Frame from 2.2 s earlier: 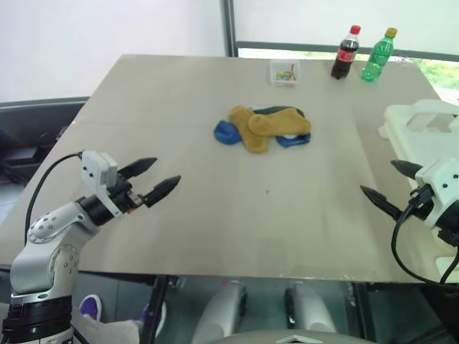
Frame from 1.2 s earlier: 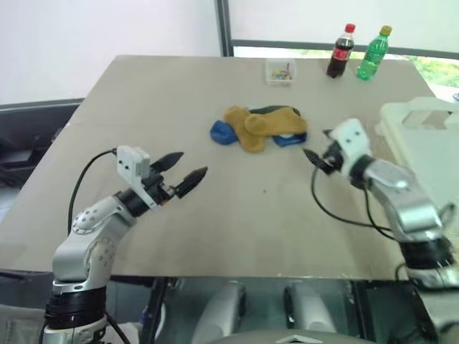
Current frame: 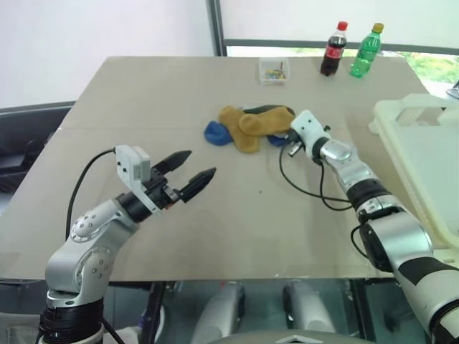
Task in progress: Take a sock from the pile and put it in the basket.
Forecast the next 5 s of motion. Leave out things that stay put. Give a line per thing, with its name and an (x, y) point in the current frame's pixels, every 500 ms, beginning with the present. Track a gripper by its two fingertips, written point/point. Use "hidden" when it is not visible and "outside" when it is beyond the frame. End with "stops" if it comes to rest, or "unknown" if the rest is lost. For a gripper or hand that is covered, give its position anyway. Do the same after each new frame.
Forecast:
mustard yellow sock: (269, 122) (267, 123) (268, 123) (267, 123) (260, 141) (256, 177) (258, 209) (258, 211) (264, 214) (269, 218) (273, 220)
left gripper: (192, 150)/(217, 168) (193, 150)/(216, 167) (192, 149)/(216, 166) (190, 148)/(214, 164) (187, 149)/(211, 164) (194, 158)/(217, 175) (207, 174)/(226, 194) (216, 191)/(230, 214) (224, 197)/(236, 216) (233, 202)/(242, 219) (227, 193)/(236, 207)
right gripper: (293, 127)/(280, 134) (282, 131)/(270, 140) (289, 133)/(272, 145) (290, 128)/(280, 135) (274, 151)/(269, 155) (271, 188)/(267, 192) (281, 214)/(278, 223) (287, 201)/(282, 224) (296, 199)/(287, 222) (305, 198)/(291, 219) (298, 180)/(281, 199)

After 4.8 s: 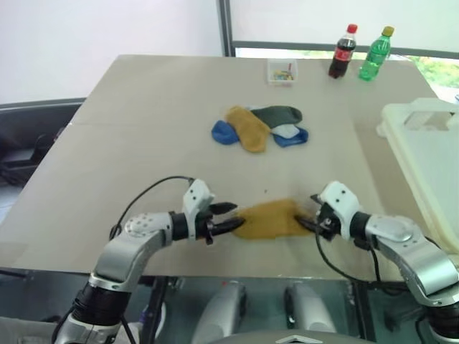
mustard yellow sock: (248, 128) (248, 128) (244, 128) (234, 149) (231, 178) (247, 173) (252, 179) (257, 186) (270, 211) (275, 219) (274, 222)
left gripper: (238, 206)/(246, 220) (209, 175)/(222, 188) (185, 169)/(200, 181) (176, 169)/(192, 180) (182, 169)/(197, 179) (189, 166)/(203, 176) (206, 167)/(216, 173) (221, 173)/(225, 177) (233, 206)/(237, 209) (233, 221)/(240, 226) (217, 220)/(233, 237)
right gripper: (310, 197)/(294, 217) (281, 155)/(261, 171) (264, 142)/(250, 151) (253, 162)/(248, 166) (258, 186)/(256, 196) (276, 174)/(275, 196) (280, 174)/(277, 189) (283, 182)/(281, 187) (301, 205)/(299, 209) (309, 210)/(306, 218) (313, 204)/(305, 223)

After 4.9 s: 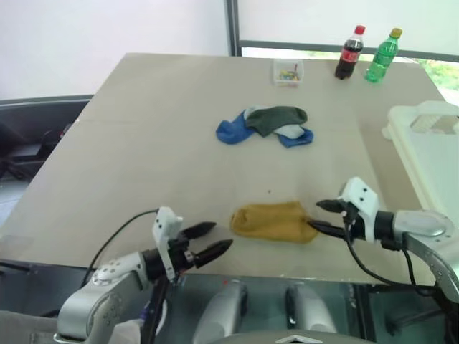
mustard yellow sock: (275, 224) (275, 224) (277, 223) (276, 223) (274, 222) (274, 221) (281, 220) (288, 219) (288, 220) (293, 219) (290, 208)
mustard yellow sock: (274, 221) (274, 222) (276, 221) (275, 221) (273, 221) (273, 219) (280, 218) (287, 217) (288, 219) (292, 216) (288, 204)
left gripper: (217, 224)/(233, 240) (220, 206)/(235, 225) (225, 204)/(240, 222) (226, 206)/(240, 226) (228, 210)/(240, 229) (236, 213)/(247, 231) (261, 213)/(268, 226) (285, 213)/(290, 222) (299, 214)/(303, 219) (304, 212)/(307, 216) (271, 184)/(280, 206)
right gripper: (315, 204)/(307, 222) (305, 206)/(296, 225) (301, 206)/(291, 224) (305, 209)/(301, 216) (299, 219)/(297, 223) (295, 219)/(293, 223) (296, 218)/(294, 224) (297, 217)/(295, 225) (302, 216)/(301, 223) (310, 214)/(308, 219) (312, 184)/(297, 203)

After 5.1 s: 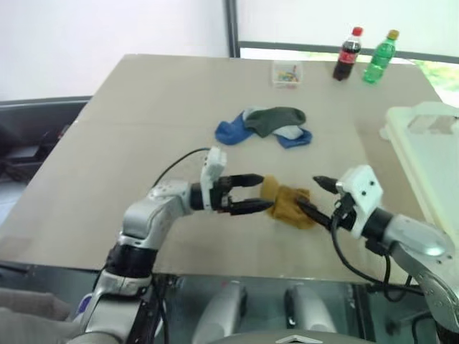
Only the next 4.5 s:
mustard yellow sock: (290, 206) (295, 210) (292, 210) (290, 208) (290, 208) (282, 206) (274, 204) (326, 159) (424, 118) (421, 129)
mustard yellow sock: (287, 202) (294, 208) (292, 208) (289, 206) (290, 206) (282, 204) (274, 202) (327, 158) (425, 116) (422, 127)
left gripper: (265, 178)/(275, 204) (278, 189)/(287, 217) (308, 211)/(316, 235) (285, 186)/(290, 211) (246, 188)/(253, 221) (233, 191)/(240, 223) (226, 191)/(235, 225) (248, 164)/(260, 198) (263, 146)/(278, 177) (265, 145)/(281, 175)
right gripper: (313, 178)/(295, 200) (307, 177)/(286, 205) (328, 186)/(303, 211) (328, 178)/(302, 201) (306, 189)/(284, 209) (292, 197)/(275, 211) (280, 201)/(270, 208) (326, 159)/(322, 162) (420, 116)/(416, 120) (417, 124)/(408, 130)

